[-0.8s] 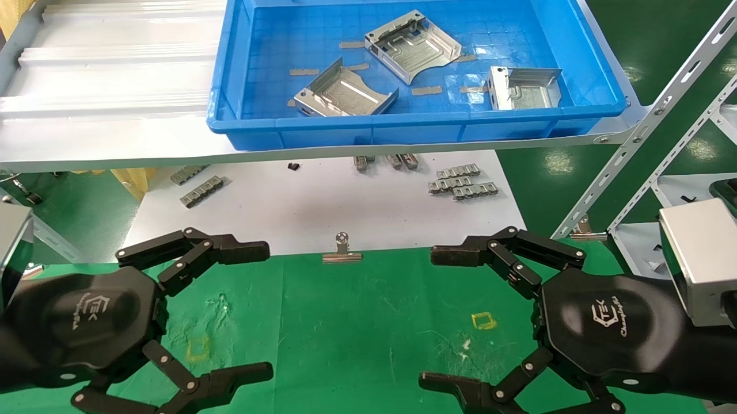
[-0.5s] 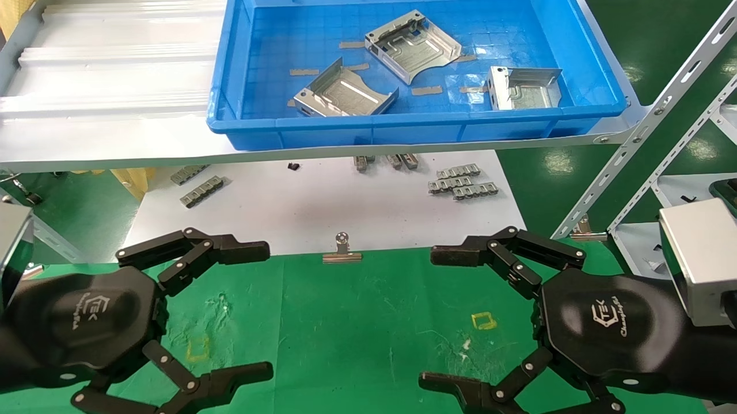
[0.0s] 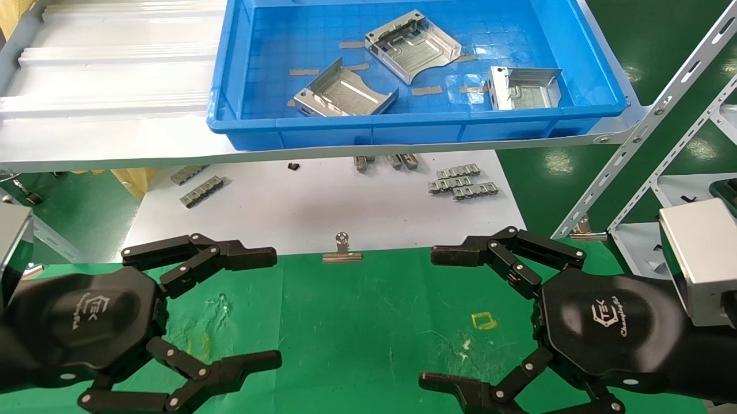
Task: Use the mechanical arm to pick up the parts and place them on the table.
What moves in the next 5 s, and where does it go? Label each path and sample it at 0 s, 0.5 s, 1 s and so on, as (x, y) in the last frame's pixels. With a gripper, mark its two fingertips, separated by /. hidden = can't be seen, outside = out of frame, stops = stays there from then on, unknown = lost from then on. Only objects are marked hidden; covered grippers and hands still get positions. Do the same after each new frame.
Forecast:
grey metal bracket: (412, 46) (412, 46) (412, 46) (412, 46) (412, 46) (412, 46) (412, 48) (407, 43) (398, 29) (431, 141) (482, 309)
robot's left gripper: (274, 358)/(277, 261) (286, 336)/(287, 277) (291, 314)/(291, 295) (292, 307)/(292, 301) (292, 307)/(292, 302) (292, 307)/(292, 302) (292, 307)/(292, 302) (292, 307)/(292, 302) (292, 307)/(292, 301) (291, 317)/(291, 293) (283, 342)/(284, 272)
robot's right gripper: (434, 395)/(436, 289) (429, 352)/(436, 258) (397, 120)/(432, 77) (376, 57)/(415, 27) (376, 67)/(414, 45) (376, 64)/(407, 49) (378, 71)/(392, 63) (377, 70)/(380, 68) (367, 65)/(368, 63) (435, 220)/(435, 217) (489, 368)/(488, 365)

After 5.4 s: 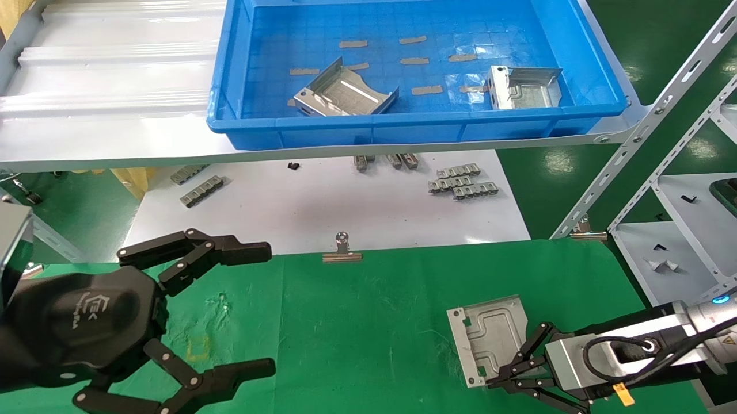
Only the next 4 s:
grey metal bracket: (491, 342) (486, 329) (481, 317) stops
robot's right gripper: (496, 385)/(495, 382) (485, 369)/(484, 366) (486, 360)/(485, 356) (473, 331)/(471, 316) (446, 276)/(455, 245) (442, 287)/(454, 244) (428, 297)/(439, 246) (425, 311)/(434, 250) (429, 344)/(435, 263)

